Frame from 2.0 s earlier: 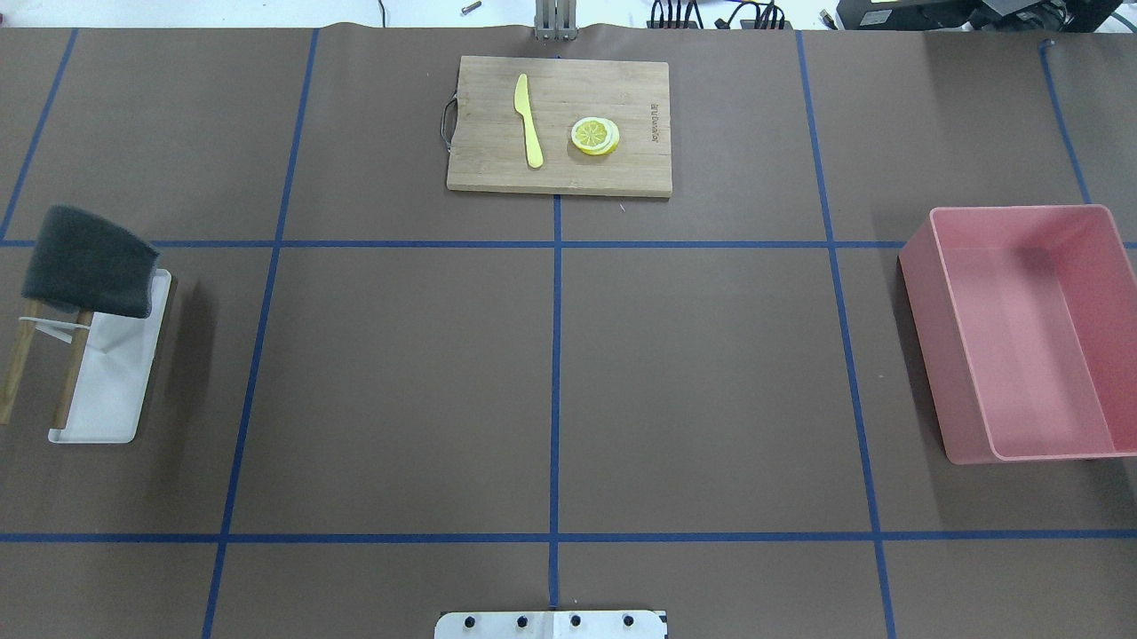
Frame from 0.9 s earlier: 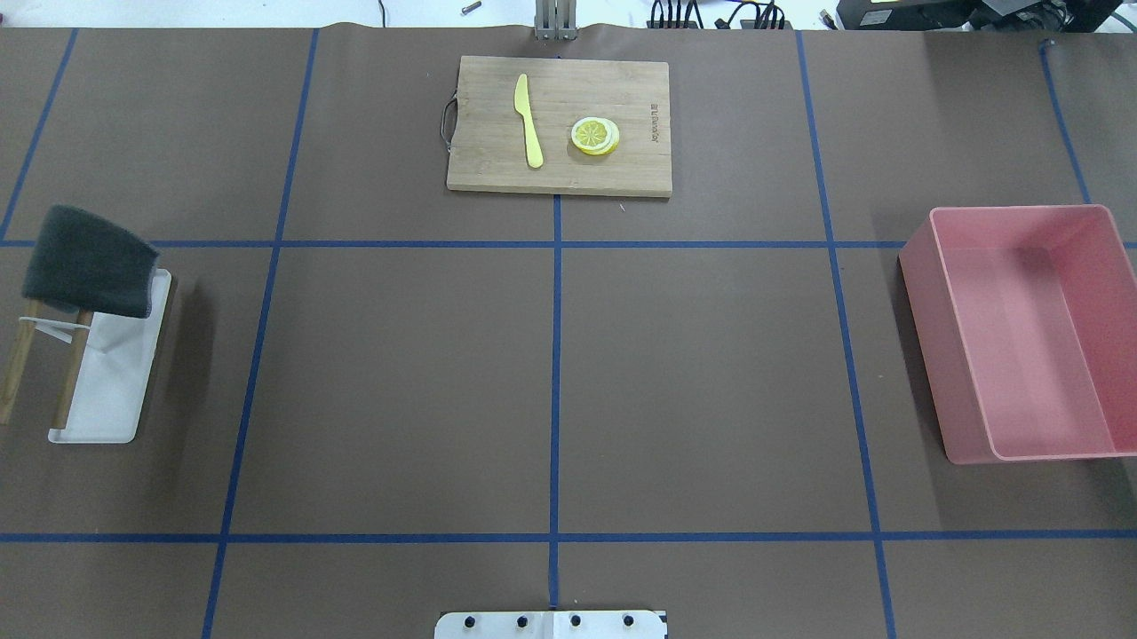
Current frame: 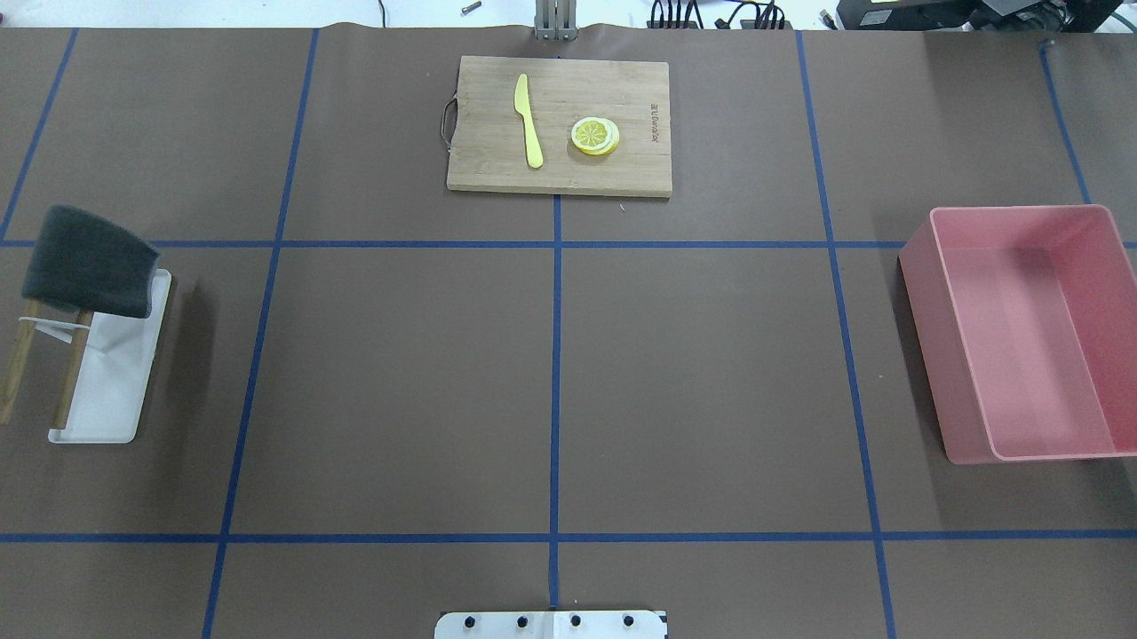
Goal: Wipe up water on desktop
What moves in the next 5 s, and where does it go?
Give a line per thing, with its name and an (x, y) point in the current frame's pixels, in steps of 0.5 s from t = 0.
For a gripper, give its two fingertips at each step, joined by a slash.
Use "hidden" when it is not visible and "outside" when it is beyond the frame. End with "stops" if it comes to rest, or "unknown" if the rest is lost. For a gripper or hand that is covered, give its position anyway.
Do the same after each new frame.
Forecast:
robot's left gripper: outside outside outside outside/(6, 164) (20, 223)/(69, 199) (45, 227)/(80, 209) (60, 227)/(75, 219) (61, 236)/(75, 228) (55, 242)/(71, 233) (50, 242)/(66, 233) (43, 247)/(60, 237)

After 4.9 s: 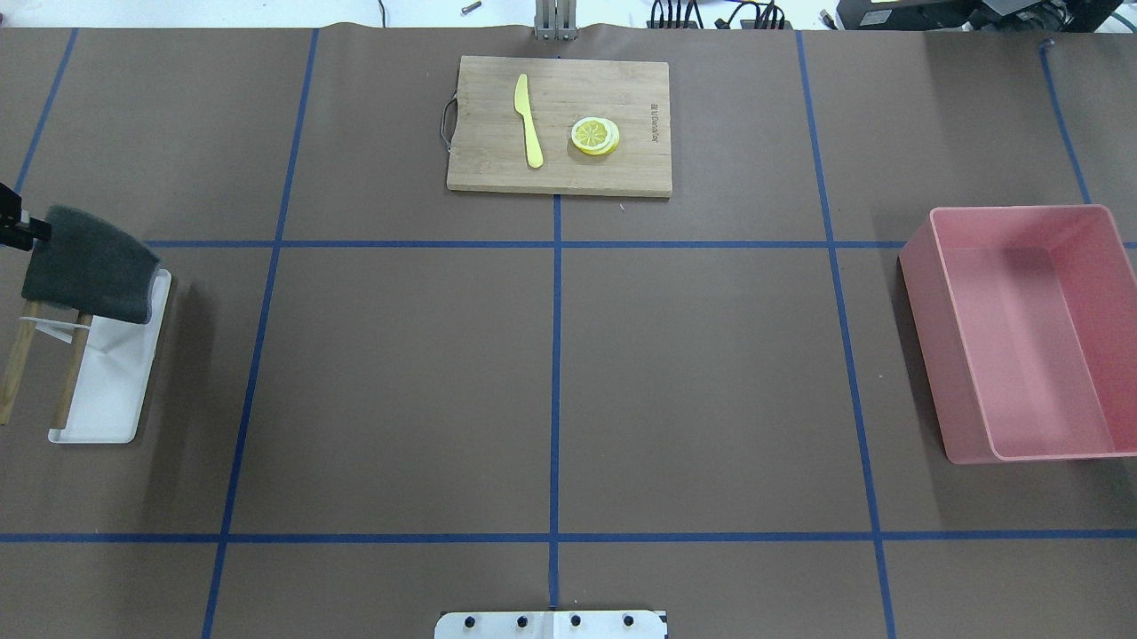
dark grey cloth: (89, 268) (89, 268) (89, 268) (89, 268) (83, 262) (72, 252) (62, 241) (49, 201) (48, 138) (103, 80) (241, 85)
robot's left gripper: (44, 245)/(61, 236) (41, 251)/(61, 239) (43, 250)/(64, 239) (48, 249)/(63, 240) (51, 248)/(60, 242) (56, 244)/(57, 243) (29, 225)/(29, 224) outside outside/(1, 96) (69, 39)/(70, 38) (210, 48)/(211, 47)
robot's right gripper: outside outside outside outside outside outside outside outside outside (989, 98)/(1045, 81) (818, 120)/(874, 93)

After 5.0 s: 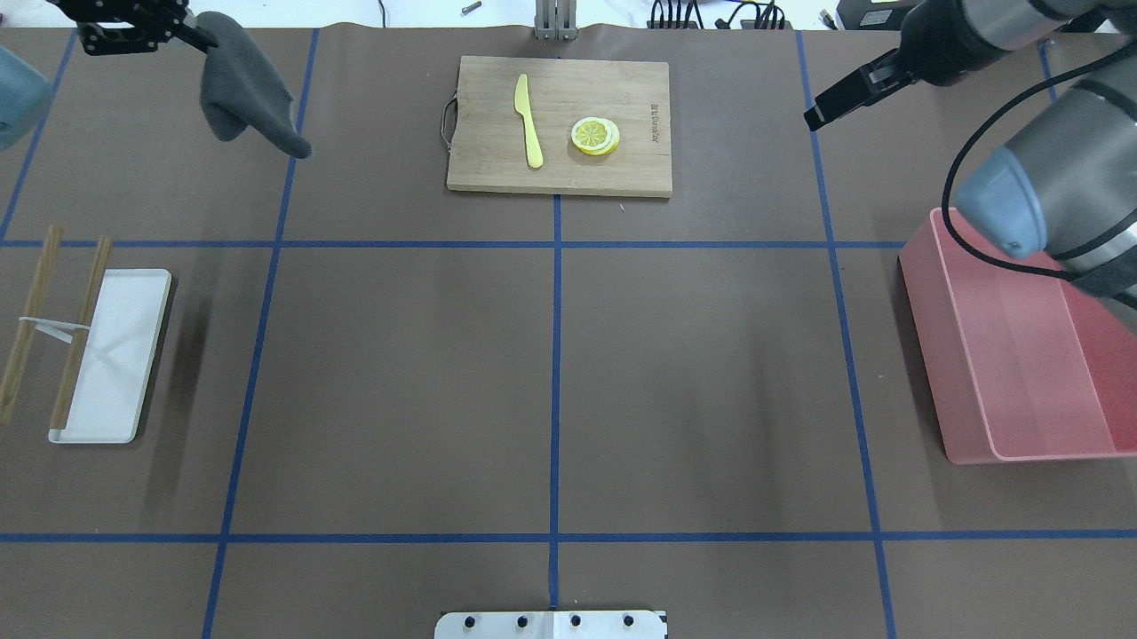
dark grey cloth: (247, 85) (343, 103) (438, 124) (528, 160) (561, 174) (581, 183) (581, 185) (584, 198) (613, 220) (685, 215) (767, 207)
robot's left gripper: (215, 49)/(216, 48) (318, 65)/(319, 64) (414, 82)/(415, 81) (515, 119)/(516, 118) (573, 141)/(573, 139) (575, 143)/(576, 142) (573, 144)/(574, 142) (569, 150)/(581, 125) (522, 168)/(561, 96) (376, 169)/(439, 129) (301, 148)/(370, 113)
robot's right gripper: (812, 122)/(868, 94) (727, 152)/(775, 126) (641, 184)/(694, 150) (595, 193)/(651, 155) (578, 204)/(633, 166) (581, 206)/(620, 179) (597, 197)/(602, 194) (600, 197)/(601, 196) (621, 210)/(623, 209) (696, 208)/(697, 207) (790, 185)/(791, 183)

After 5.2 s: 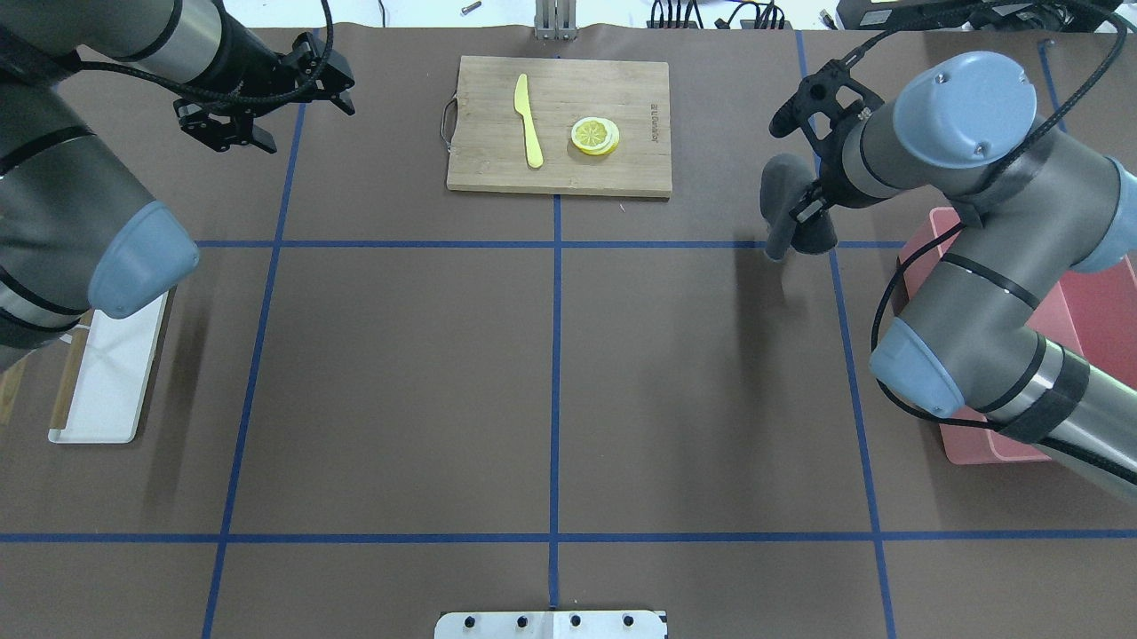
dark grey cloth: (794, 208) (793, 253) (761, 299) (722, 360) (676, 423) (662, 447) (695, 394) (750, 331) (783, 298) (765, 298) (746, 348)
robot's left gripper: (276, 142)/(346, 107) (173, 123)/(246, 90) (79, 89)/(159, 67) outside/(69, 39) outside/(19, 22) outside/(16, 17) outside/(20, 15) outside/(22, 15) outside/(22, 15) outside/(21, 19) outside/(19, 24)
robot's right gripper: (810, 198)/(811, 197) (823, 246)/(824, 245) (775, 313)/(776, 311) (726, 378)/(727, 377) (682, 442)/(684, 441) (678, 452)/(679, 450) (732, 373)/(733, 372) (791, 310)/(792, 309) (837, 270)/(838, 269) (813, 278)/(814, 277) (773, 351)/(774, 350)

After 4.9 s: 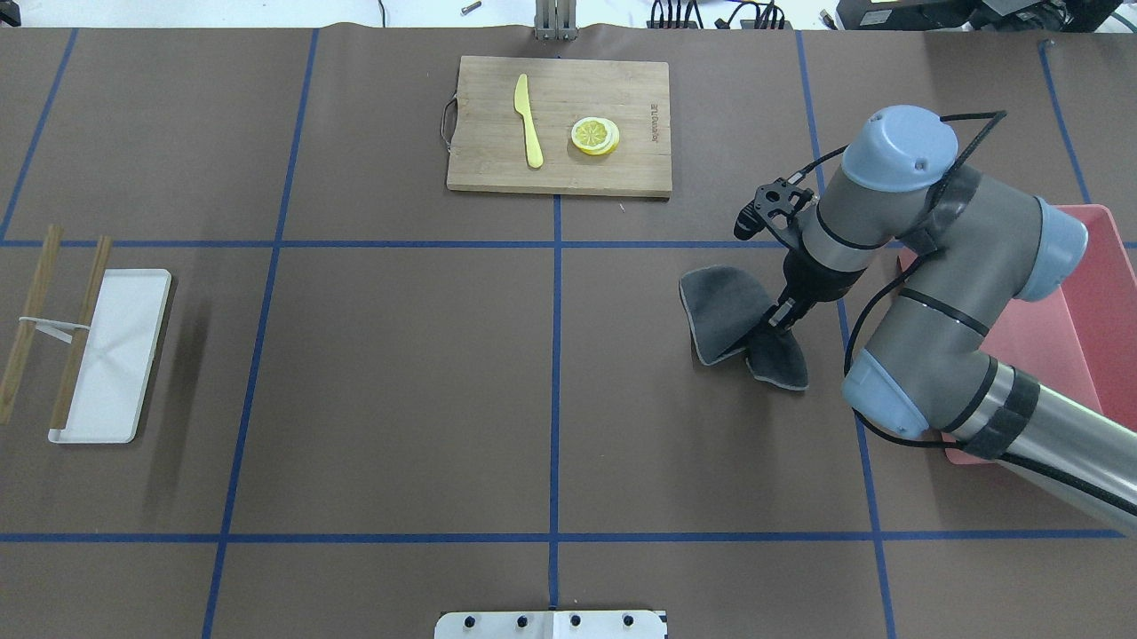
dark grey cloth: (741, 327) (761, 415) (783, 447) (771, 399) (754, 344) (770, 273) (833, 220) (919, 191) (970, 216) (990, 287) (1006, 341)
robot's right gripper: (777, 330)/(778, 329) (795, 419)/(796, 418) (827, 444)/(828, 443) (805, 374)/(806, 373) (789, 316)/(790, 315) (806, 255)/(807, 254) (826, 180)/(828, 179) (930, 142)/(932, 141) (1086, 223)/(1087, 223) (1133, 280)/(1135, 280) (1127, 302)/outside

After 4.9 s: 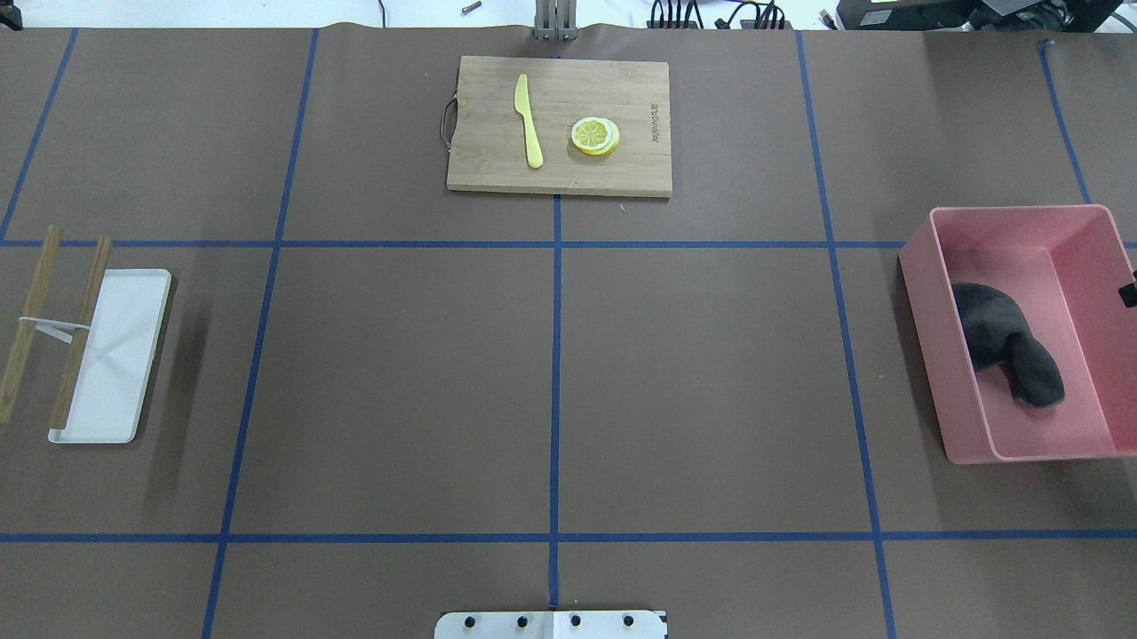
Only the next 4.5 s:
robot's left gripper: outside/(21, 28) outside/(14, 31) outside outside outside outside outside outside stops
robot's right gripper: (1127, 298)/outside (1135, 242)/outside outside outside outside outside stops

